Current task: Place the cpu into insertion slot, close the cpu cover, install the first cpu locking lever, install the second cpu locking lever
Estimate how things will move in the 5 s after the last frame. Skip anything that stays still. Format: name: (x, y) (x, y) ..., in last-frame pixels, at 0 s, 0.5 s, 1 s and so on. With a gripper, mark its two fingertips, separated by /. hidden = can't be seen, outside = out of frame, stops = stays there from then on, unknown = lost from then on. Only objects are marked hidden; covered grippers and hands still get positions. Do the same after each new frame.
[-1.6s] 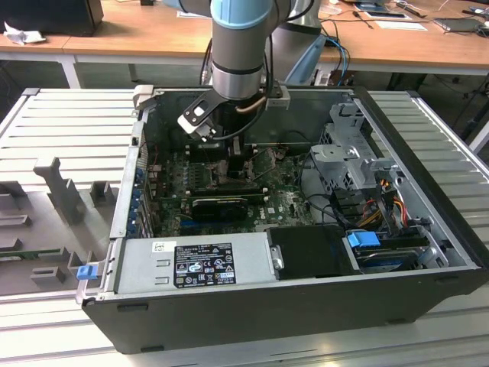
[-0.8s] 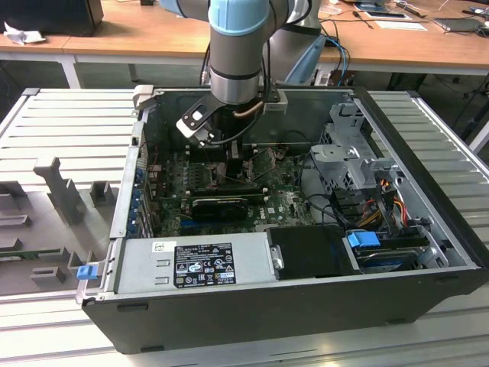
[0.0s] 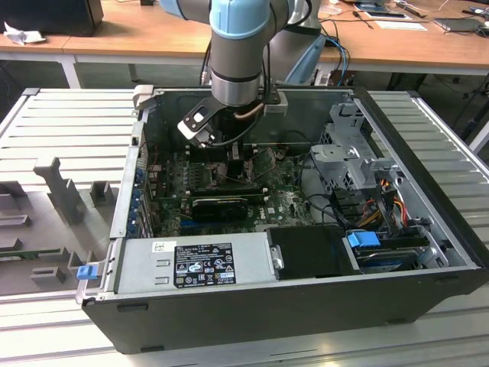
gripper: (231, 182)/(230, 166) (232, 183)/(230, 167) (232, 183)/(230, 168) (232, 184)/(230, 166) (232, 185)/(230, 167) (232, 185)/(230, 167) (232, 182)/(230, 164) (232, 178)/(231, 167) (231, 172)/(231, 172) stops

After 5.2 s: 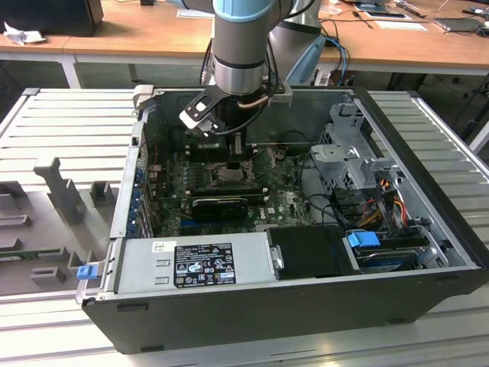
gripper: (233, 169)/(232, 169) (233, 168)/(233, 168) (233, 166)/(233, 166) (233, 165)/(233, 165) (234, 163)/(234, 163) (234, 163)/(234, 163) (234, 163)/(234, 163) (234, 163)/(234, 163) (234, 162)/(234, 162) (234, 160)/(234, 159) (235, 157)/(235, 157)

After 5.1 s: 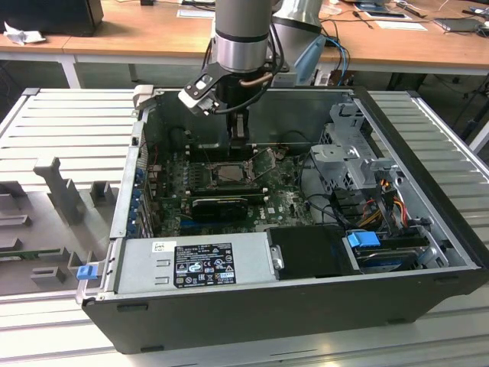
gripper: (235, 156)/(235, 156) (235, 154)/(235, 154) (235, 151)/(235, 151) (236, 150)/(236, 149) (240, 150)/(240, 149) (240, 149)/(240, 149) (241, 149)/(241, 149) (242, 149)/(242, 149) (243, 149)/(243, 149) stops

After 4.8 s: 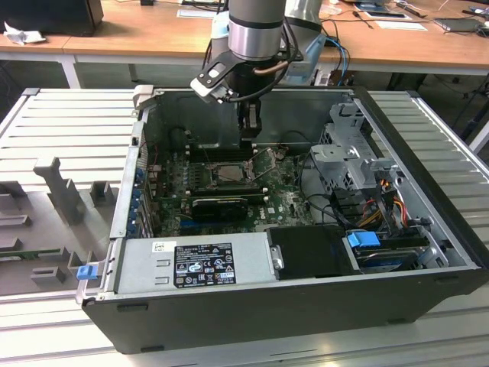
gripper: (245, 149)/(245, 149) (249, 149)/(249, 149) (255, 149)/(255, 149) (258, 149)/(258, 149) (262, 150)/(261, 149) (265, 152)/(265, 152) (272, 155)/(272, 154) (280, 155)/(280, 155) (284, 157)/(284, 157) (282, 159)/(282, 158) (279, 159)/(279, 159)

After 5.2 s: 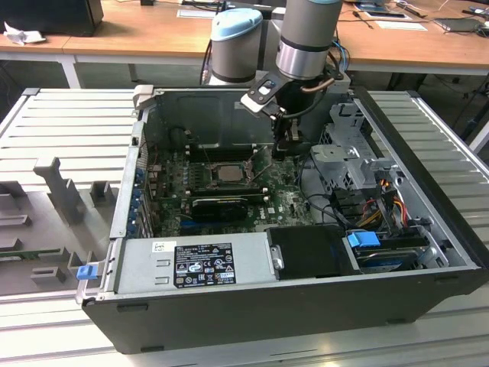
metal CPU socket cover: (260, 163) (258, 162) (257, 162) (256, 162) (254, 162) (253, 161) (252, 161) (251, 161) stops
gripper: (278, 159)/(277, 159) (275, 159)/(275, 159) (272, 159)/(272, 159) (270, 159)/(270, 159) (268, 159)/(268, 159) (267, 159)/(267, 159) (265, 159)/(265, 159) (263, 159)/(263, 159) (262, 159)/(262, 159) stops

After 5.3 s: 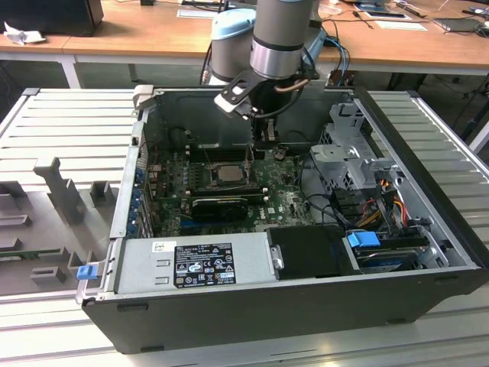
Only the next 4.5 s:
metal CPU socket cover: (247, 161) (232, 170) stops
gripper: (258, 159)/(258, 159) (255, 159)/(255, 159) (254, 159)/(254, 159) (252, 159)/(252, 159) (251, 159)/(251, 159) (250, 159)/(250, 159) (247, 159)/(246, 159) (241, 162)/(241, 162) (241, 167)/(241, 166) (237, 168)/(237, 168)

